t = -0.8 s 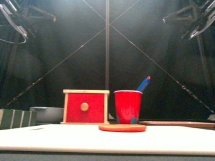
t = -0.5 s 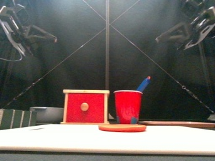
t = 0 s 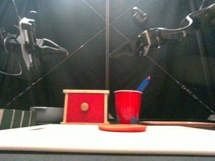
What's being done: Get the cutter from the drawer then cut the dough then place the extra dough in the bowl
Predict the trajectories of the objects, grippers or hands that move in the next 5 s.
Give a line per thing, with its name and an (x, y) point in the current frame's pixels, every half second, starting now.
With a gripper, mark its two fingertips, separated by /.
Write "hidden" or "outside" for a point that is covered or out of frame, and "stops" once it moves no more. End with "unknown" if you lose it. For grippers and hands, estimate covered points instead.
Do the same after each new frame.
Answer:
robot's left gripper: (63, 54)/(63, 54) (78, 76)/(78, 76) (79, 81)/(79, 80) (73, 91)/(82, 80) (73, 105)/(85, 91) (71, 110)/(83, 96) (70, 114)/(84, 99) (75, 115)/(89, 101) (76, 116)/(88, 103) (77, 116)/(87, 105) (74, 117)/(86, 105)
robot's right gripper: (117, 54)/(117, 54) (84, 79)/(84, 79) (81, 89)/(81, 89) (81, 90)/(81, 90) (80, 90)/(80, 90) (80, 89)/(80, 89) (79, 89)/(79, 89) stops

